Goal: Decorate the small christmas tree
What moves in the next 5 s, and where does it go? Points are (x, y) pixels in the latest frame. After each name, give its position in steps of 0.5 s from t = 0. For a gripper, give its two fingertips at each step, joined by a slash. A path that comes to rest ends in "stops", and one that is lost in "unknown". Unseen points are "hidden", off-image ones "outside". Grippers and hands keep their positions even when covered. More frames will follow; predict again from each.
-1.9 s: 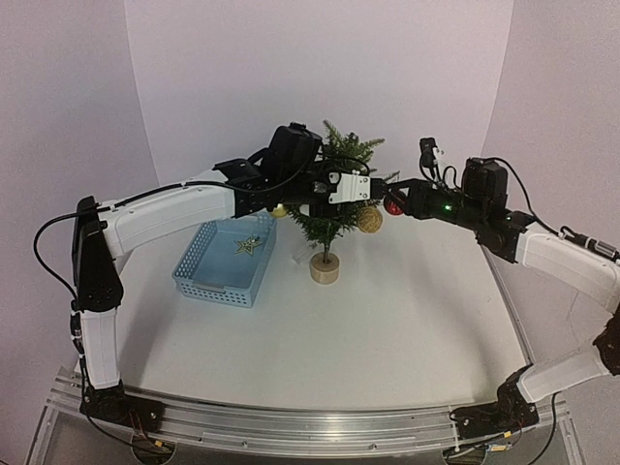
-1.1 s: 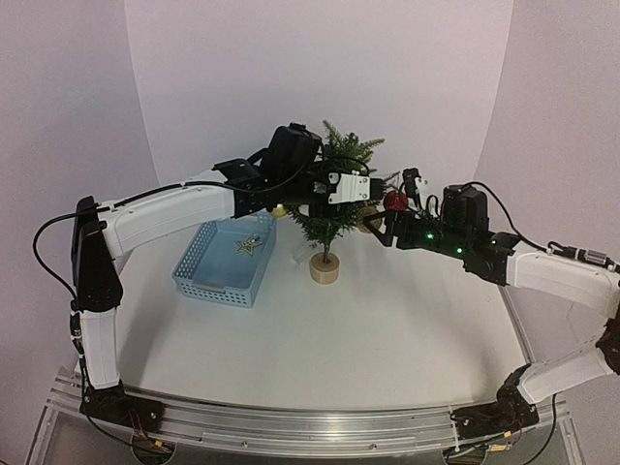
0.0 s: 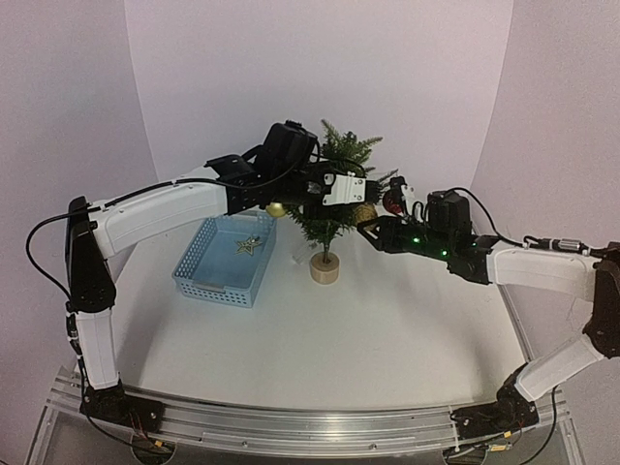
robot's left gripper: (354, 191)/(353, 206) (358, 189)/(358, 203) (365, 179)/(366, 188) (366, 183)/(367, 193) (366, 183)/(367, 194) (366, 187)/(368, 199) (365, 166)/(367, 181) (310, 84)/(326, 116) (206, 130)/(228, 139) (233, 225)/(255, 234) (245, 229)/(265, 242)
robot's right gripper: (360, 227)/(370, 228) (358, 229)/(369, 230) (357, 232)/(369, 233) (353, 230)/(370, 232) (351, 232)/(377, 234) (357, 230)/(385, 231) (370, 231)/(399, 229) (386, 217)/(415, 215) (399, 201)/(429, 201) (404, 197)/(434, 200) (404, 202)/(434, 205)

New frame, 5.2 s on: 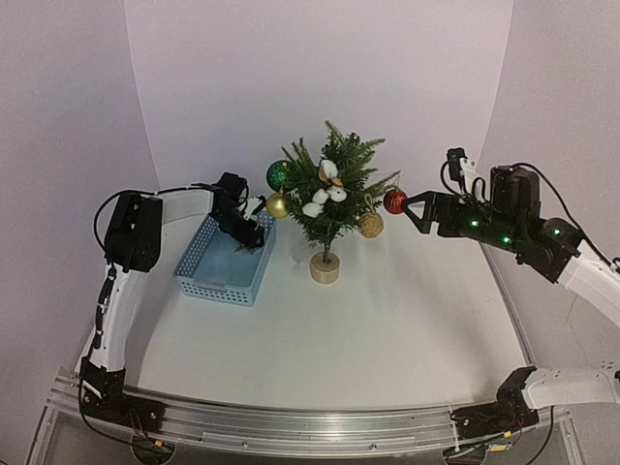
gold star tree topper: (248, 245) (247, 248) (240, 256) (233, 264) (233, 264) (232, 265) (228, 267) (225, 250) (216, 187) (195, 108) (200, 109)
robot's left gripper: (242, 234)/(262, 245) (246, 242)/(257, 249) (235, 256)/(243, 265) (233, 242)/(242, 251) (243, 242)/(248, 249) (243, 254)/(247, 261) (240, 259)/(243, 264) (242, 257)/(242, 258) (226, 173)/(227, 174) (190, 80)/(191, 79) (200, 90)/(200, 89)
robot's right gripper: (403, 204)/(433, 207) (403, 201)/(433, 204) (410, 196)/(439, 200) (408, 196)/(437, 200) (404, 197)/(433, 201) (405, 197)/(433, 201) (405, 197)/(433, 201) (406, 195)/(435, 199) (398, 148)/(425, 156) (257, 114)/(293, 113) (190, 142)/(219, 138)

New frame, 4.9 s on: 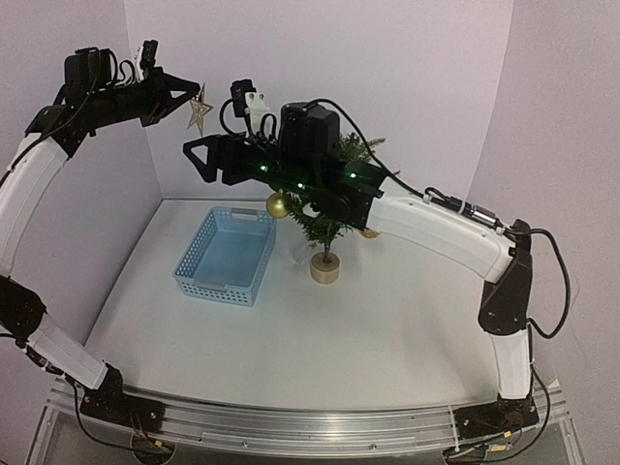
gold star tree topper: (200, 108) (204, 113) (214, 124) (238, 166) (266, 237) (263, 240) (260, 243) (260, 247) (264, 247) (269, 240) (275, 224)
robot's left gripper: (198, 90)/(199, 89) (203, 96)/(203, 95) (201, 106)/(206, 98) (196, 115)/(191, 147) (241, 198)/(226, 229) (255, 229)/(245, 248) (259, 210)/(250, 233) (254, 234)/(254, 235) (256, 237)/(256, 237) (262, 231)/(262, 231) (267, 212)/(267, 212)
robot's right gripper: (190, 146)/(222, 141) (197, 125)/(214, 123) (210, 133)/(210, 133) (247, 161)/(247, 161) (278, 246)/(278, 246) (278, 250)/(278, 250) (271, 253)/(271, 253) (271, 253)/(271, 253) (275, 254)/(275, 254) (280, 240)/(283, 235) (288, 233)/(312, 203)

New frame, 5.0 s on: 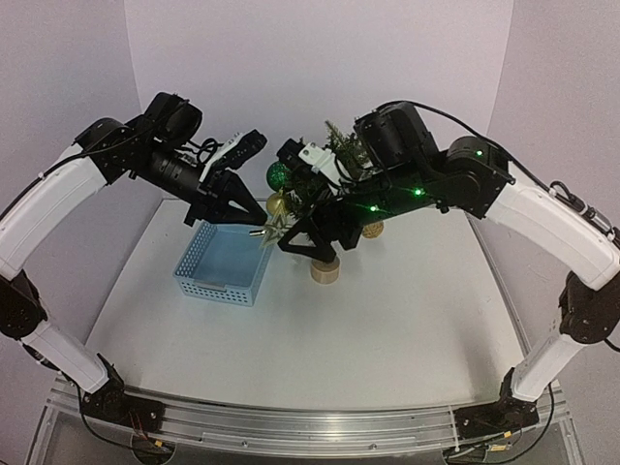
gold star tree topper: (275, 231) (276, 137) (276, 62) (278, 62) (293, 63) (356, 56) (358, 70) (340, 93) (335, 100) (330, 107) (328, 109)
robot's left gripper: (266, 219)/(266, 220) (250, 103)/(250, 103) (255, 60)/(255, 60) (258, 62)/(258, 62) (269, 71)/(263, 72) (284, 97)/(291, 105) (300, 131)/(308, 144) (307, 140)/(315, 152) (319, 140)/(326, 149) (325, 142)/(332, 150) (330, 141)/(334, 147)
robot's right gripper: (282, 242)/(304, 211) (341, 138)/(361, 138) (291, 100)/(302, 104) (280, 65)/(284, 68) (278, 74)/(278, 74) (367, 55)/(367, 55) (352, 86)/(352, 86) (342, 99)/(342, 99) (327, 106)/(327, 106) (328, 117)/(328, 117) (328, 117)/(328, 117)

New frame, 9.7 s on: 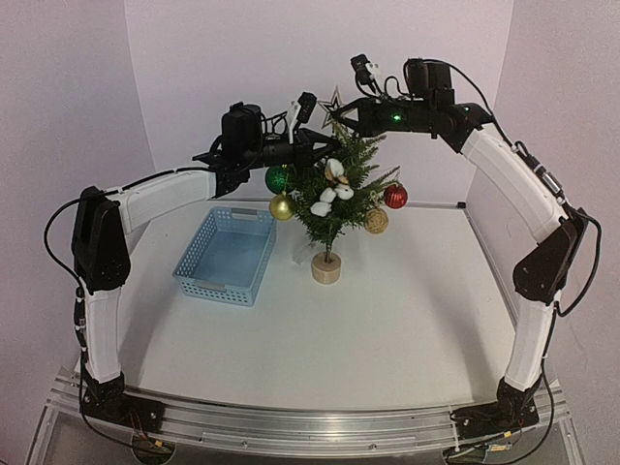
robot's left gripper: (337, 144)/(337, 144) (337, 144)/(337, 144) (337, 144)/(337, 144) (337, 144)/(337, 144) (337, 144)/(337, 144) (339, 146)/(339, 146) (337, 144)/(342, 151) (335, 146)/(342, 154) (334, 143)/(341, 154) (332, 138)/(340, 149) (330, 129)/(337, 142)
robot's right gripper: (335, 117)/(335, 117) (335, 116)/(335, 116) (335, 116)/(335, 116) (336, 115)/(336, 115) (335, 122)/(335, 122) (338, 126)/(338, 126) (339, 127)/(339, 127) (338, 129)/(338, 129) (338, 134)/(342, 132) (337, 132)/(346, 128) (336, 132)/(351, 126)

